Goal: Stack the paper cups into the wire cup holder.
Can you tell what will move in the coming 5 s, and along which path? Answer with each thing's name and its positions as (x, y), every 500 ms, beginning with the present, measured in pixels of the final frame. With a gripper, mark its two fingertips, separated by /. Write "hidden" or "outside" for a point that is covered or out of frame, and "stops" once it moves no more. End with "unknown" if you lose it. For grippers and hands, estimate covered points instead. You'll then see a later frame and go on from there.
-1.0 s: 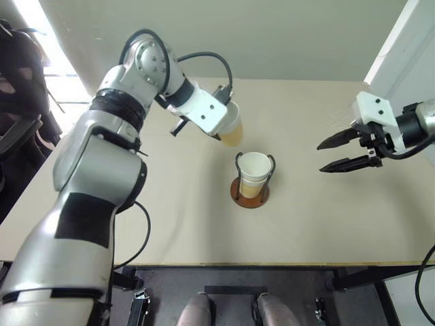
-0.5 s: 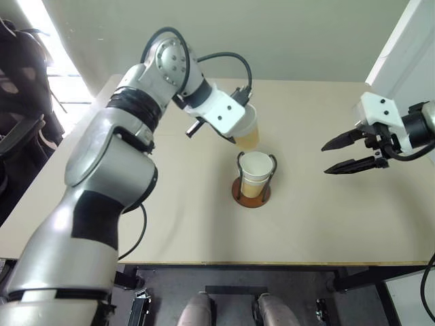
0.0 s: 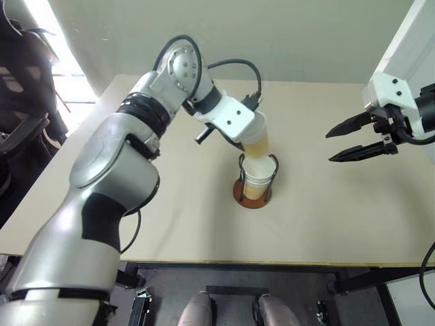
white and tan paper cup: (254, 134) (266, 129) (264, 139) (268, 143) (265, 147) (266, 151) (263, 156) (262, 172) (258, 172) (256, 173) (255, 170)
left gripper: (245, 151)/(262, 134) (258, 147)/(275, 129) (256, 155)/(273, 137) (259, 159)/(276, 141) (256, 162)/(274, 145) (256, 165)/(274, 149) (252, 169)/(271, 153) (245, 175)/(275, 151) (258, 98)/(266, 53) (135, 120)/(111, 102) (152, 123)/(129, 113)
right gripper: (328, 160)/(325, 137) (333, 157)/(330, 134) (333, 156)/(330, 132) (334, 157)/(331, 134) (334, 158)/(331, 134) (333, 158)/(330, 135) (331, 158)/(328, 135) (331, 156)/(328, 134) (335, 147)/(334, 125) (341, 132)/(352, 117) (329, 141)/(341, 128)

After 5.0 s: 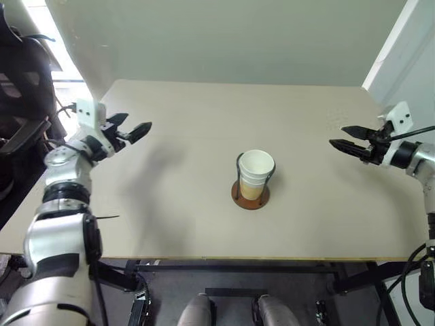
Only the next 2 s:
left gripper: (152, 123)/(129, 113) (194, 151)/(180, 136) (190, 157)/(179, 139) (187, 162)/(178, 143) (184, 164)/(177, 145)
right gripper: (329, 141)/(341, 128) (322, 147)/(334, 135) (322, 152)/(333, 140) (323, 158)/(332, 145) (323, 162)/(332, 149)

